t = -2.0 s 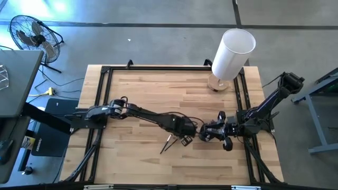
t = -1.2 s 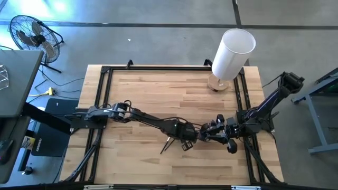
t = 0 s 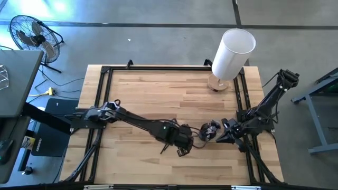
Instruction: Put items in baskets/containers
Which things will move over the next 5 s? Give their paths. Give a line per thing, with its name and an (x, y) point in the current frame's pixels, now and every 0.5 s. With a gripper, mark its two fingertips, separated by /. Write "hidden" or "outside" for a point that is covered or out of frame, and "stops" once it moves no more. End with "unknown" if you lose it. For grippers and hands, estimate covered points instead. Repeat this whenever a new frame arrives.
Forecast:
thin black makeup brush with silver ferrule: (166, 144) (166, 144) (166, 144) (166, 144) (166, 144) (166, 143) (160, 138) (151, 130) (147, 126) stops
thin black makeup brush: (171, 141) hidden (171, 141) (171, 141) (171, 141) (170, 141) (168, 140) hidden (210, 124) (210, 127) (209, 129)
robot's left gripper: (183, 136)/(183, 136) (176, 142)/(176, 142) (191, 134)/(192, 136) (180, 122)/(184, 126) (177, 124)/(180, 128) (174, 131)/(177, 134) (176, 129)/(176, 129) (206, 126)/(206, 126) (219, 116)/(219, 116) (219, 117)/(219, 117) (217, 119)/(217, 123)
robot's right gripper: (217, 142)/(217, 142) (221, 132)/(221, 132) (221, 129)/(221, 129) (220, 129)/(220, 129) (220, 128)/(220, 128) stops

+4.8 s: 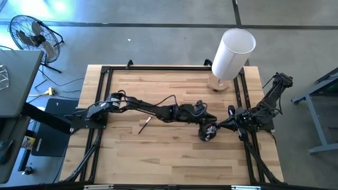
robot's left gripper: (217, 118)/(217, 120) (204, 117)/(205, 121) (164, 115)/(165, 116) (157, 126)/(157, 126) (144, 104)/(144, 104) (151, 108)/(152, 108) (152, 106)/(154, 107) (151, 114)/(153, 116) (150, 115)/(152, 116) (150, 110)/(152, 111) (146, 113)/(149, 114)
robot's right gripper: (219, 126)/(219, 126) (219, 125)/(219, 125) (218, 121)/(218, 121) (219, 109)/(219, 109) (221, 103)/(221, 103) stops

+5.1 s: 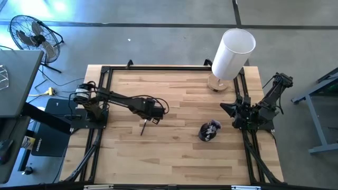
thin black makeup brush with silver ferrule: (145, 125) (145, 125) (145, 125) (145, 125) (145, 125) (145, 125) (145, 125) (145, 125) (147, 125) (180, 122) (206, 122)
robot's left gripper: (146, 113)/(148, 115) (147, 116)/(149, 118) (155, 117)/(155, 117) (167, 118)/(167, 118) (161, 119)/(163, 121) (155, 118)/(158, 121) (153, 115)/(155, 119) (152, 119)/(154, 123) (154, 123)/(154, 123) (185, 120)/(185, 120) (214, 112)/(214, 112)
robot's right gripper: (220, 105)/(220, 105) (220, 107)/(220, 107) (219, 111)/(219, 111) (219, 118)/(219, 118) (219, 120)/(219, 120) (219, 116)/(219, 116) (219, 113)/(219, 113) (219, 113)/(219, 113) (219, 113)/(219, 113) (219, 114)/(219, 114) (219, 118)/(219, 118)

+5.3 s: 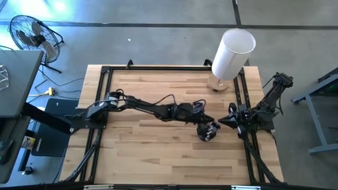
robot's left gripper: (215, 119)/(215, 119) (213, 121)/(213, 123) (208, 124)/(207, 125) (196, 119)/(196, 119) (181, 115)/(181, 115) (171, 112)/(171, 112) (170, 113)/(170, 113) (170, 116)/(170, 116) (160, 109)/(160, 109) (142, 109)/(142, 109) (134, 108)/(134, 108)
robot's right gripper: (219, 121)/(219, 121) (219, 122)/(219, 122) (216, 115)/(216, 115) (212, 108)/(212, 108) (216, 104)/(216, 104) stops

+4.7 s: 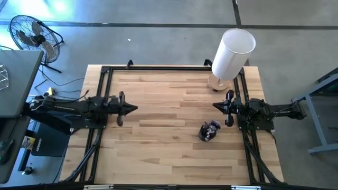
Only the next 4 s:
robot's left gripper: (138, 108)/(138, 108) (134, 110)/(134, 110) (134, 114)/(134, 114) stops

